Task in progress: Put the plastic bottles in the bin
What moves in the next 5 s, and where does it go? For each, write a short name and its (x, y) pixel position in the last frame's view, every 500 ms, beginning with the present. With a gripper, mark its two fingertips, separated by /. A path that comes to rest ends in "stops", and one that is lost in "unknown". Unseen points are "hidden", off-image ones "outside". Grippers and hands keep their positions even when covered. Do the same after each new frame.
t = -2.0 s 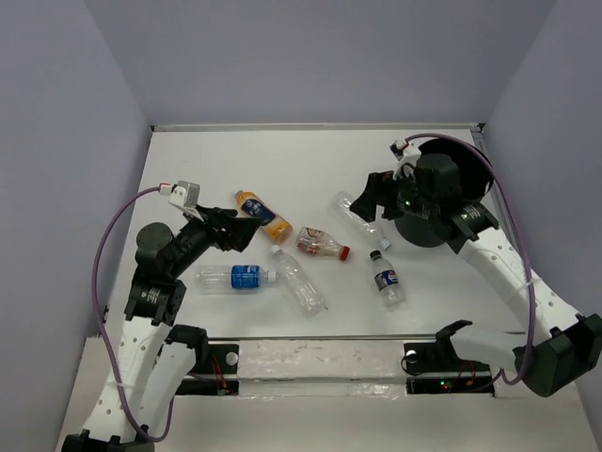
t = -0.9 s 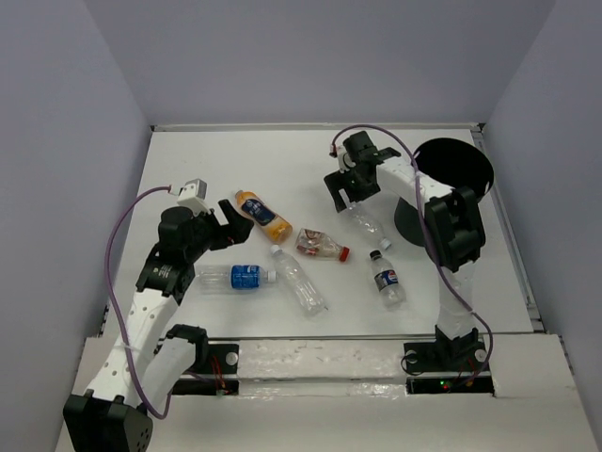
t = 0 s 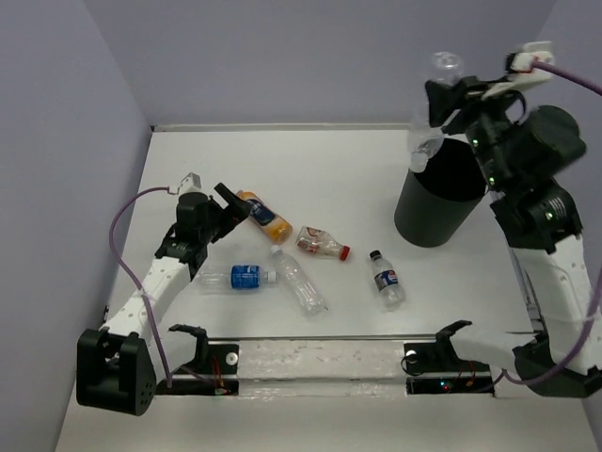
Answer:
small clear bottle: (433, 111) (461, 149) (451, 158) (438, 170) (434, 174) (434, 174) (434, 174) (434, 174) hidden (434, 177) (434, 177)
orange drink bottle: (264, 216) (264, 216) (264, 216) (265, 214) (264, 208) (275, 174) (355, 107) (435, 132) (450, 166) (436, 187) (433, 192)
robot's left gripper: (227, 222)/(250, 205) (230, 217)/(251, 198) (239, 213)/(260, 195) (243, 203)/(254, 193) (240, 199)/(252, 189) (241, 158)/(254, 148) (329, 77)/(349, 70) (419, 108)/(442, 108) (423, 119)/(462, 123) (325, 146)/(364, 147) (276, 259)/(307, 255)
robot's right gripper: (428, 79)/(451, 77) (470, 106)/(491, 111) (460, 119)/(480, 124) (436, 131)/(470, 137) (418, 170)/(448, 171) (402, 197)/(427, 196) (411, 230)/(415, 230) (409, 252)/(411, 252) (402, 259)/(416, 258) (392, 255)/(413, 260) (374, 267)/(399, 274)

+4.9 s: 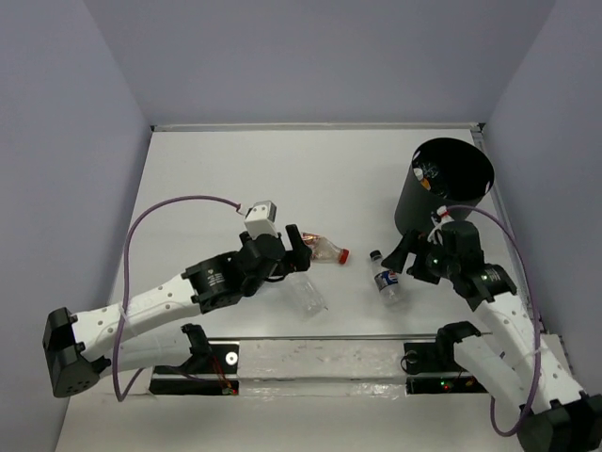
black-capped Pepsi bottle: (387, 279) (340, 277) (325, 284) (314, 285) (318, 284) (319, 283) (358, 212) (441, 156) hidden hidden hidden
tall clear bottle: (299, 282) (299, 282) (294, 282) (289, 282) (288, 282) (289, 282) (289, 280) (304, 255) (350, 205) (405, 178) (415, 179)
robot's left gripper: (279, 252)/(310, 249) (268, 291)/(297, 285) (273, 291)/(303, 283) (272, 293)/(302, 286) (277, 293)/(299, 287) (274, 297)/(300, 291) (276, 298)/(299, 294) (291, 274)/(312, 272) (329, 218)/(352, 221) (390, 192)/(413, 202) (399, 196)/(421, 208)
robot's right gripper: (381, 261)/(405, 269) (369, 276)/(398, 280) (358, 269)/(386, 270) (330, 275)/(356, 268) (307, 275)/(334, 268) (311, 275)/(329, 273) (332, 237)/(347, 235) (486, 116)/(506, 125) (456, 135)/(494, 149) (415, 158)/(446, 150) (399, 163)/(421, 158)

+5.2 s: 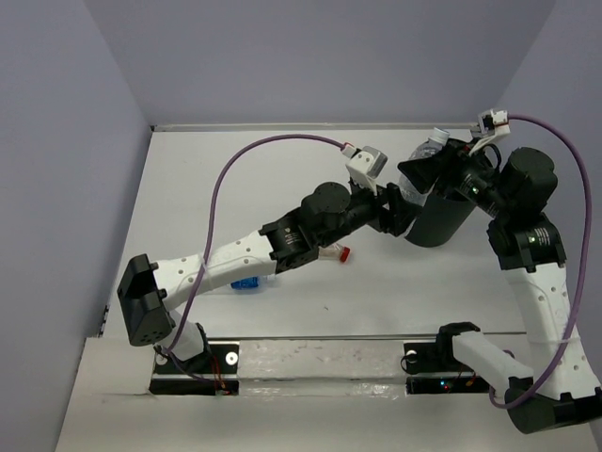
tall clear bottle: (417, 180) (460, 145) (464, 155) (450, 167) stops
red-capped bottle: (322, 245) (322, 246) (322, 244) (322, 244) (322, 244) (322, 244) (320, 243) (313, 238) (309, 236) (309, 235) (323, 214)
robot's left gripper: (396, 195)/(421, 209) (319, 220)/(352, 229) (268, 230)/(302, 237) (253, 220)/(290, 228) (243, 210)/(282, 216) (228, 212)/(266, 214) (228, 209)/(266, 211) (232, 208)/(269, 212) stops
robot's right gripper: (401, 161)/(418, 158) (458, 115)/(484, 123) (463, 130)/(490, 140) (460, 120)/(499, 133) (354, 183)/(375, 174) (315, 244)/(334, 223) (313, 245)/(322, 235) (347, 167)/(347, 167) (316, 211)/(344, 205) (307, 225)/(335, 228) (313, 220)/(327, 222)

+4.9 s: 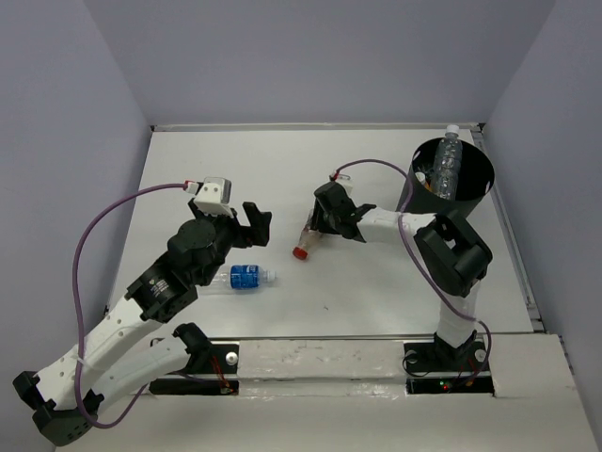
red-capped bottle: (309, 234) (361, 161) (472, 140) hidden hidden hidden (455, 191) stops
blue-label water bottle: (235, 278) (235, 278) (235, 278) (235, 278) (235, 278) (235, 278) (235, 278) (236, 275) (253, 255) (449, 146) (491, 134)
robot's left gripper: (235, 208)/(270, 212) (235, 209)/(271, 213) (234, 208)/(269, 214) (229, 206)/(264, 212) (225, 204)/(260, 208) (195, 197)/(230, 191) (143, 175)/(176, 164) (141, 179)/(174, 168) (161, 181)/(195, 173) (242, 198)/(270, 205) (278, 214)/(301, 228)
robot's right gripper: (313, 221)/(325, 223) (356, 153)/(374, 155) (506, 116)/(528, 125) (483, 148)/(503, 150) (465, 141)/(503, 146) (301, 213)/(324, 194) (221, 270)/(230, 242) (212, 296)/(218, 269) (227, 258)/(233, 245) (463, 88)/(485, 91) (493, 108)/(512, 114)

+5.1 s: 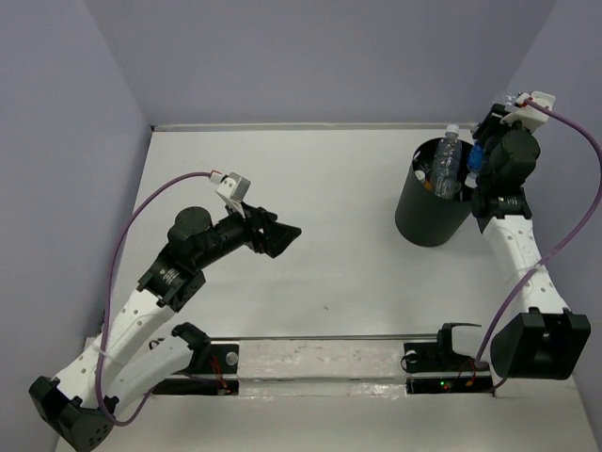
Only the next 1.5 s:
blue-label water bottle: (486, 140) (474, 158) (468, 173) (469, 175)
robot's right gripper: (494, 110)/(513, 116) (473, 139)/(491, 144) (468, 135)/(501, 146) (449, 137)/(483, 140)

